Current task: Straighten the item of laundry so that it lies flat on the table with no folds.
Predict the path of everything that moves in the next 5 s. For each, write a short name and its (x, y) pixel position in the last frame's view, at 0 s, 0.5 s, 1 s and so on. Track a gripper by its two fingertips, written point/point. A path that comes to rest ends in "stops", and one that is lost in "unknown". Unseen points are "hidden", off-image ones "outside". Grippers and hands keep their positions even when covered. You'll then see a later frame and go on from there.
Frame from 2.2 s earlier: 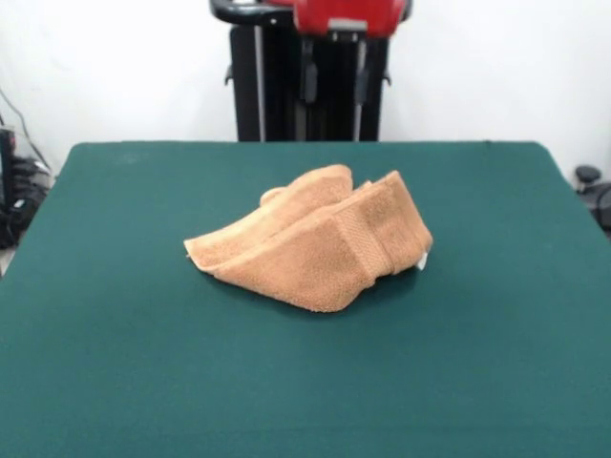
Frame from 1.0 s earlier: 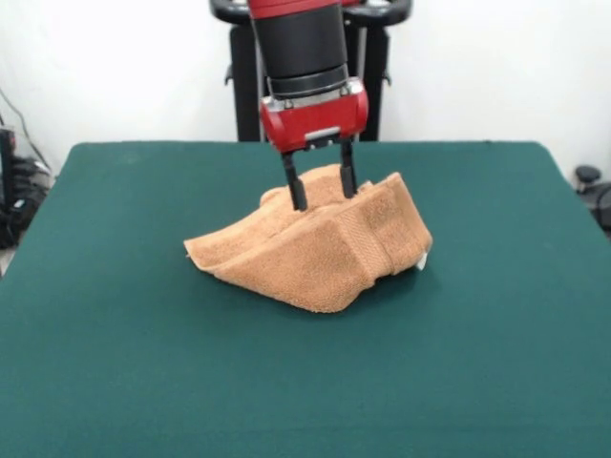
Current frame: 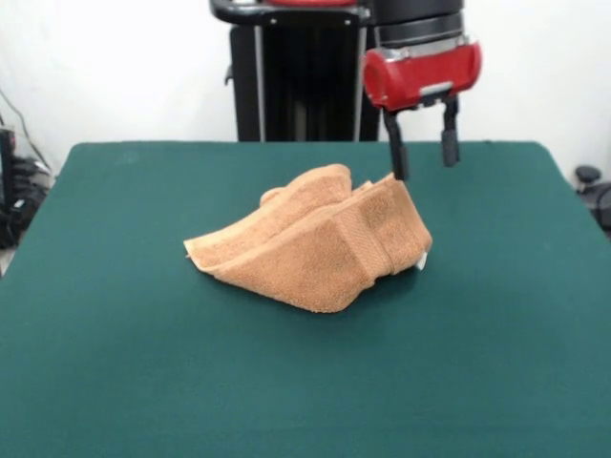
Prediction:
gripper: (440, 167)/(404, 177) (438, 150)/(400, 157) (383, 121)/(343, 122) (331, 117)/(294, 113) (348, 109)/(314, 102) (372, 96)/(342, 85) (353, 92)/(328, 78) (346, 135)/(322, 122) (346, 157)/(323, 144) (339, 153)/(317, 139) (348, 154)/(325, 140)

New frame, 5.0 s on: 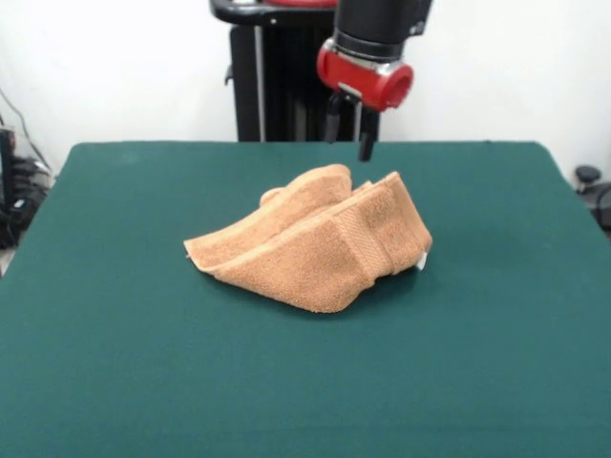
gripper: (356, 158)/(332, 144) (384, 161)/(359, 147) (369, 177)/(347, 162) (370, 188)/(348, 171) (382, 186)/(359, 170) (404, 159)/(379, 144) (403, 156)/(377, 141) (402, 161)/(376, 146) (404, 164)/(377, 149) stops

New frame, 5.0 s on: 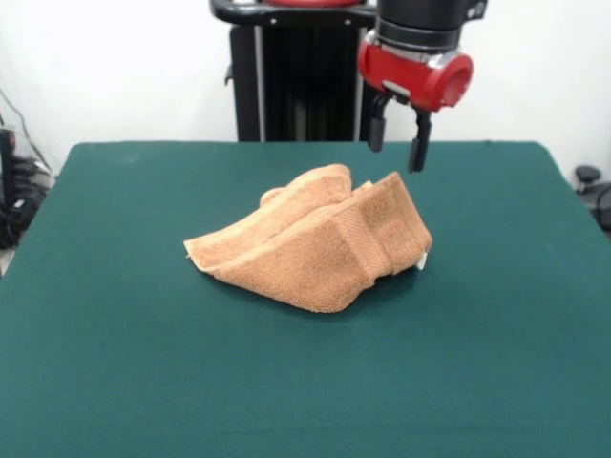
gripper: (406, 167)/(377, 152) (394, 183)/(367, 166) (386, 199)/(361, 181) (397, 201)/(372, 184) (415, 201)/(389, 184) (413, 203)/(388, 185) (402, 205)/(378, 186) (387, 199)/(377, 192) (372, 195)/(372, 195) (371, 195)/(371, 195) (373, 204)/(373, 204)

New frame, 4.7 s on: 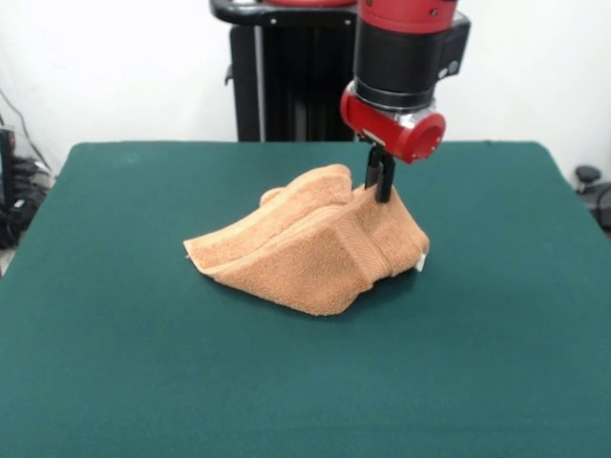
orange towel: (320, 243) (319, 244) (317, 241) (315, 238) (315, 239) (317, 239) (321, 239) (329, 238) (343, 226) (347, 232) (350, 243)
gripper: (373, 198)/(373, 198) (372, 202)/(372, 202) (374, 212)/(374, 212) (387, 226)/(387, 226) (386, 238)/(386, 238) (398, 231)/(398, 231) (405, 234)/(405, 234) (417, 201)/(417, 201) (417, 142)/(417, 142) (432, 146)/(432, 146) (425, 169)/(425, 169)

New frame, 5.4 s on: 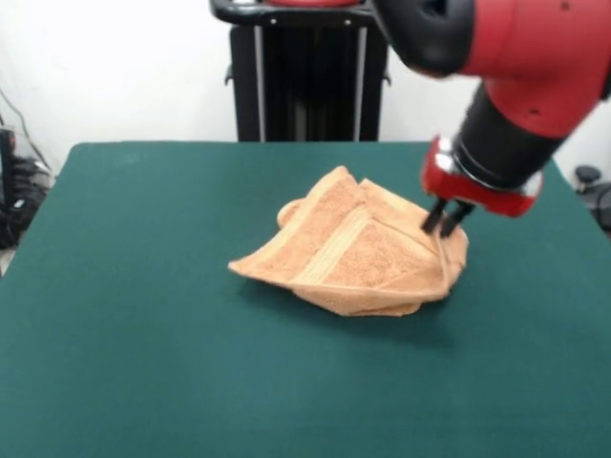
orange towel: (356, 250) (372, 252) (389, 256) (385, 262) stops
gripper: (437, 239)/(437, 239) (527, 279)/(527, 279) (544, 294)/(544, 294) (551, 303)/(511, 294) (543, 293)/(504, 283) (522, 239)/(482, 229) (482, 201)/(438, 189) (474, 190)/(430, 178) (458, 186)/(417, 175) (398, 185)/(362, 172) (365, 185)/(329, 171)

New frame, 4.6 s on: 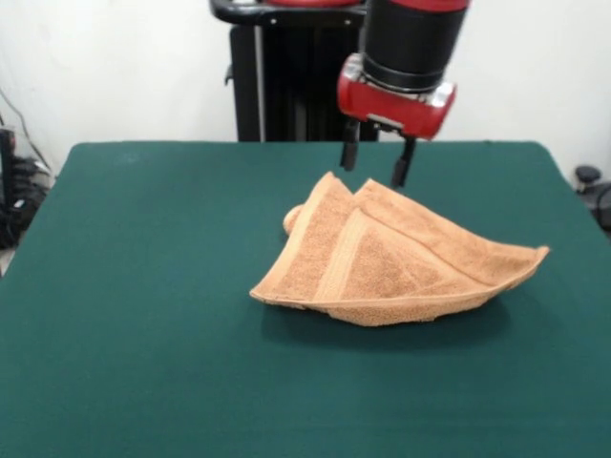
gripper: (397, 185)/(360, 172) (364, 185)/(329, 171) (362, 186)/(327, 172) (354, 188)/(319, 174) (342, 194)/(307, 180) (340, 201)/(304, 188) (334, 209)/(298, 196) (332, 214)/(295, 202) (336, 220)/(299, 208) (341, 226)/(304, 216) (340, 227)/(304, 216)

